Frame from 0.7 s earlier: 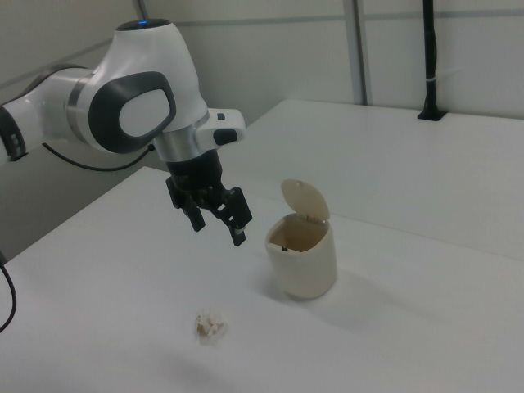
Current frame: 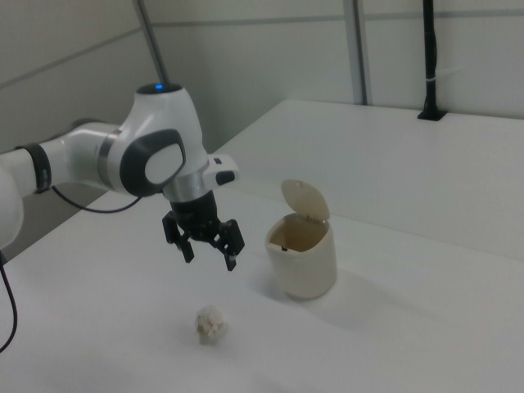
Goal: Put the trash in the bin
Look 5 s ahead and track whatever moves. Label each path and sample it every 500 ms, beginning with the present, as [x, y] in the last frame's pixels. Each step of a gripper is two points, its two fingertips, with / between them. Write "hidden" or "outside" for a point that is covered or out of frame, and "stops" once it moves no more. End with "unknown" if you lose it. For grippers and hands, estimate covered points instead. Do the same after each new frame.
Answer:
crumpled white paper ball: [210, 325] [210, 325] [210, 321] [209, 300] [208, 283] hidden hidden hidden hidden hidden hidden
gripper: [232, 267]/[193, 260] [223, 303]/[186, 299] [221, 321]/[184, 319] [220, 322]/[200, 321] [228, 278]/[218, 277] [275, 219]/[266, 216] [292, 206]/[280, 200] [302, 207]/[275, 196] [286, 222]/[256, 211] [259, 243]/[229, 232] [245, 241]/[212, 229]

